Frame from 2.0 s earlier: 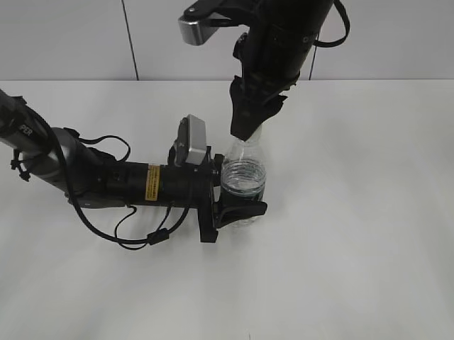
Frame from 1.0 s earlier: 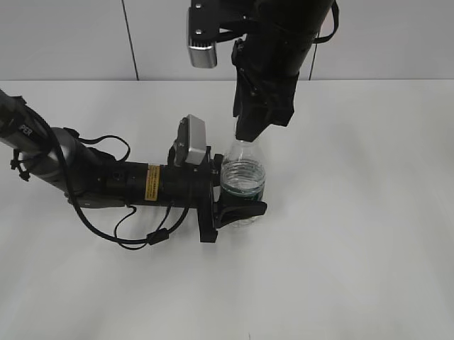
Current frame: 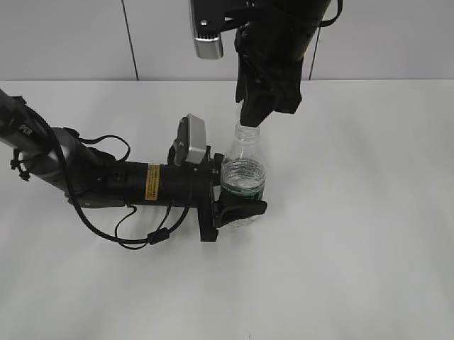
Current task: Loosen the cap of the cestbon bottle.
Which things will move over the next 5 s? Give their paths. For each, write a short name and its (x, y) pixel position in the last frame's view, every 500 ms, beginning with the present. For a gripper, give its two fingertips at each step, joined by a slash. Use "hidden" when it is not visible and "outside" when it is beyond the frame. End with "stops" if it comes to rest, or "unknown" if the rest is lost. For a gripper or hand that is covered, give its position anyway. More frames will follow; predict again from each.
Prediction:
clear water bottle with green label: (244, 176) (244, 176) (244, 176) (243, 175) (243, 173) (243, 173) (243, 172) (243, 172) (243, 170) (235, 142) (234, 140)
white bottle cap with green logo: (248, 113) hidden (319, 78) (379, 86) (388, 130) (378, 151) (367, 166) (364, 169) stops
robot's left gripper: (263, 183)/(267, 205) (263, 183)/(267, 205) (263, 183)/(267, 205) (263, 182)/(267, 203) (262, 181)/(267, 202) (262, 180)/(267, 200) (262, 179)/(267, 200) (262, 179)/(267, 200) (261, 177)/(267, 197) (249, 149)/(260, 164) (248, 148)/(260, 162)
robot's right gripper: (247, 123)/(242, 106) (249, 109)/(247, 91) (288, 90)/(300, 79) (372, 79)/(391, 76) (377, 132)/(395, 131) (358, 167)/(374, 166) (354, 170)/(370, 169) (352, 170)/(373, 169) (346, 148)/(376, 148) (349, 138)/(379, 139) (349, 139)/(380, 139)

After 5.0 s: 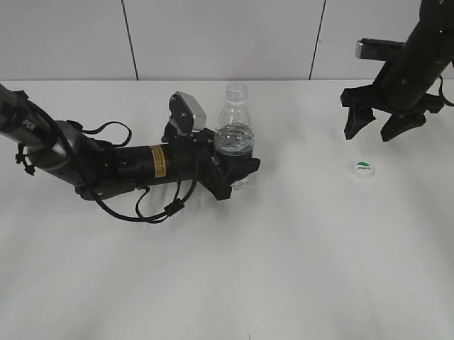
robot's left gripper: (248, 148)/(260, 162) (248, 145)/(262, 161) (246, 135)/(264, 154) (247, 92)/(266, 110) (214, 30)/(242, 41) (96, 52)/(129, 58) (62, 99)/(90, 101) outside/(5, 104) outside outside outside
robot's right gripper: (349, 139)/(380, 139) (349, 129)/(380, 129) (350, 129)/(380, 129) (351, 130)/(382, 130) (355, 107)/(387, 107) (359, 94)/(392, 94) (361, 80)/(394, 80) (361, 78)/(395, 79) (405, 83)/(444, 82) outside outside

